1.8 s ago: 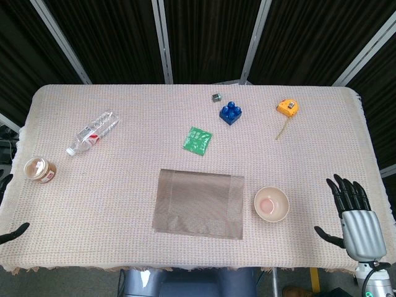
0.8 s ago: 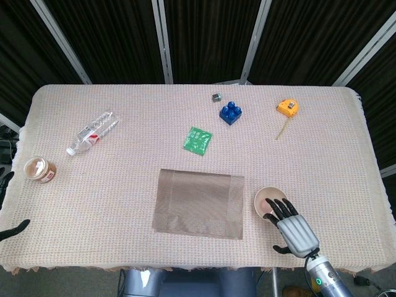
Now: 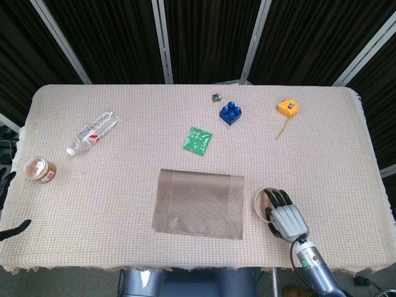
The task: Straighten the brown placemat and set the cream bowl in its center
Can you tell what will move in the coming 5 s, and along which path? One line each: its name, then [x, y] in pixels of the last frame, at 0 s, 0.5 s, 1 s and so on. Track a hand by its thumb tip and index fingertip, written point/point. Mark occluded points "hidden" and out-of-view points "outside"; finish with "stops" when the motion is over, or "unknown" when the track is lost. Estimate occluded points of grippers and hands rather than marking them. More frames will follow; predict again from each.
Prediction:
cream bowl: [272, 205] [272, 184] [282, 161] [296, 154] stops
left robot hand: [30, 221]/[15, 173] [30, 219]/[16, 171] [30, 217]/[16, 169] [33, 215]/[19, 168] [56, 216]/[53, 170] [105, 230]/[111, 204] [132, 232]/[140, 216] [148, 230]/[155, 218] [152, 227]/[157, 218] [155, 225]/[158, 219] [157, 224]/[159, 220]
right robot hand: [269, 224]/[269, 219] [273, 202]/[274, 196] [284, 176]/[285, 170] [293, 171]/[297, 141] [304, 186]/[310, 142] [310, 207]/[323, 161] [311, 215]/[324, 168] [312, 217]/[324, 170] [313, 217]/[326, 169] stops

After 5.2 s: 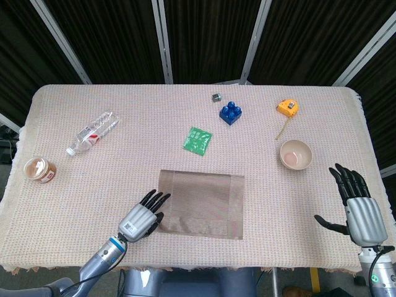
brown placemat: [200, 204] [197, 204] [199, 202] [196, 183] [192, 178] stops
left robot hand: [157, 223]/[159, 220] [149, 211]/[151, 208] [159, 160]/[161, 156] [145, 131]/[146, 122] [133, 136]/[131, 99] [76, 165]/[67, 125] [45, 191]/[32, 147] [40, 194]/[26, 149] [37, 194]/[23, 149] stops
right robot hand: [316, 217]/[330, 168] [315, 217]/[329, 169] [314, 214]/[327, 167] [321, 212]/[335, 166] [321, 212]/[335, 166] [296, 225]/[297, 182] [266, 232]/[255, 199] [241, 234]/[227, 210] [235, 232]/[220, 212] [237, 229]/[223, 211] [234, 226]/[222, 209]

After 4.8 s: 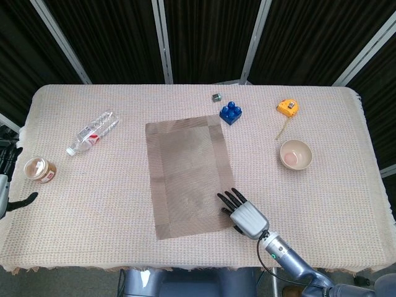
brown placemat: [192, 177] [192, 177] [199, 186] [207, 194] [224, 189] [225, 180] stops
left robot hand: [37, 193]/[22, 148] [38, 194]/[23, 149] [37, 196]/[23, 151] [37, 198]/[23, 152] [36, 199]/[21, 153] [40, 199]/[28, 154] [73, 194]/[72, 151] [121, 184]/[132, 147] [146, 182]/[158, 154] [158, 182]/[169, 161] [161, 180]/[172, 162]
right robot hand: [235, 226]/[222, 210] [233, 226]/[222, 209] [242, 229]/[233, 217] [255, 229]/[249, 221] [279, 198]/[275, 191] [279, 175]/[262, 158] [290, 189]/[284, 151] [299, 208]/[306, 163] [303, 211]/[315, 165] [306, 209]/[319, 164] [308, 209]/[321, 163]

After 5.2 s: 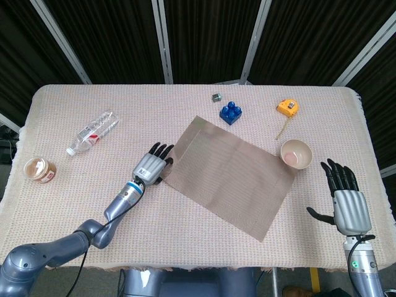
cream bowl: [296, 155] [296, 155] [296, 155] [296, 155] [296, 155] [296, 155] [296, 155] [296, 155] [296, 155] [299, 154] [287, 147]
brown placemat: [226, 178] [226, 178] [218, 179] [191, 188] [184, 197] [182, 199] stops
left robot hand: [161, 179]/[172, 162] [165, 175]/[168, 171] [154, 176]/[156, 172] [128, 202]/[129, 197] [126, 225]/[127, 222] [117, 227]/[121, 213] [95, 223]/[105, 182] [69, 202]/[64, 156] [58, 192]/[48, 145] [59, 192]/[49, 146] [62, 194]/[52, 147]
right robot hand: [308, 209]/[321, 163] [308, 209]/[322, 162] [306, 210]/[321, 163] [303, 213]/[316, 166] [301, 215]/[314, 168] [302, 215]/[314, 168] [304, 214]/[315, 168] [305, 198]/[310, 163] [296, 184]/[298, 158] [294, 170]/[296, 165] [283, 165]/[284, 161]

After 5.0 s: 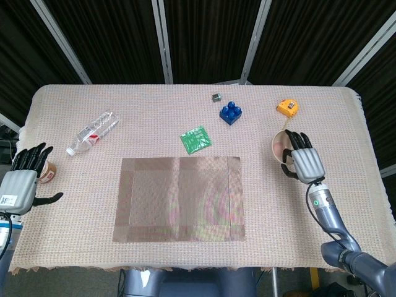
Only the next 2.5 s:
cream bowl: [287, 147] [225, 172] [185, 188] [177, 193] stops
left robot hand: [62, 194]/[52, 147] [60, 196]/[50, 149] [56, 196]/[46, 149] [55, 195]/[44, 148] [48, 197]/[35, 151] [40, 201]/[24, 155]
right robot hand: [283, 165]/[284, 161] [232, 190]/[228, 183] [196, 203]/[187, 194] [193, 209]/[175, 193] [228, 209]/[205, 176] [266, 202]/[254, 162]

